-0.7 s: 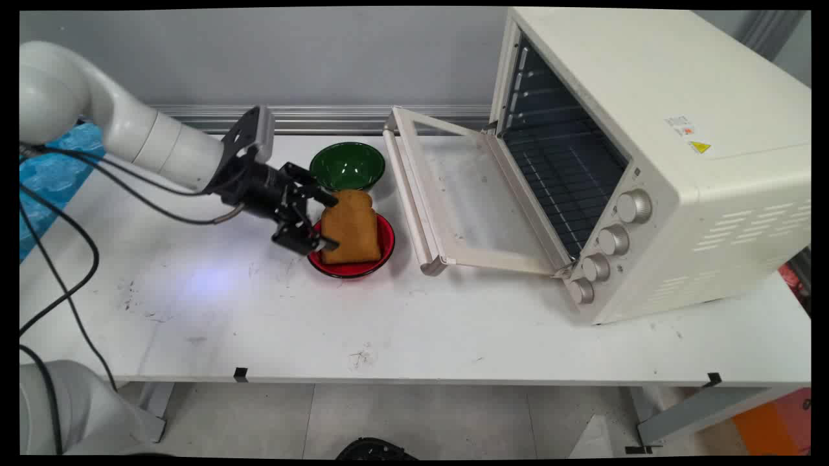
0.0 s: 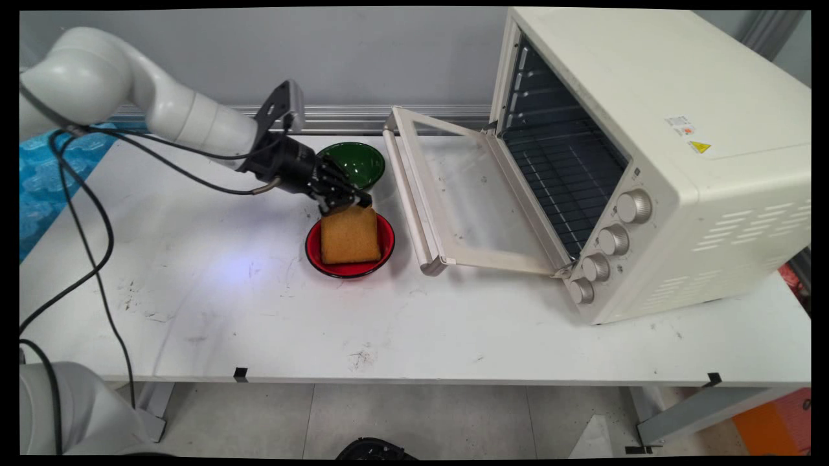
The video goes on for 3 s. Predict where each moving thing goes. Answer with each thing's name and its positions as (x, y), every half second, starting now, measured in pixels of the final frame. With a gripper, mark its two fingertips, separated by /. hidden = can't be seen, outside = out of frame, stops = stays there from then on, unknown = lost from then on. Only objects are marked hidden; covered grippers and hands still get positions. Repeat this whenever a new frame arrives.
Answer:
oven door with glass window: (468, 193) (468, 193) (468, 193) (469, 191) (475, 184) (487, 171) (496, 162)
black robot gripper: (369, 201)/(339, 211) (387, 199)/(354, 211) (403, 201)/(373, 212) (414, 199)/(385, 211) (424, 185)/(395, 197) (433, 159)/(407, 169) (440, 140)/(416, 149)

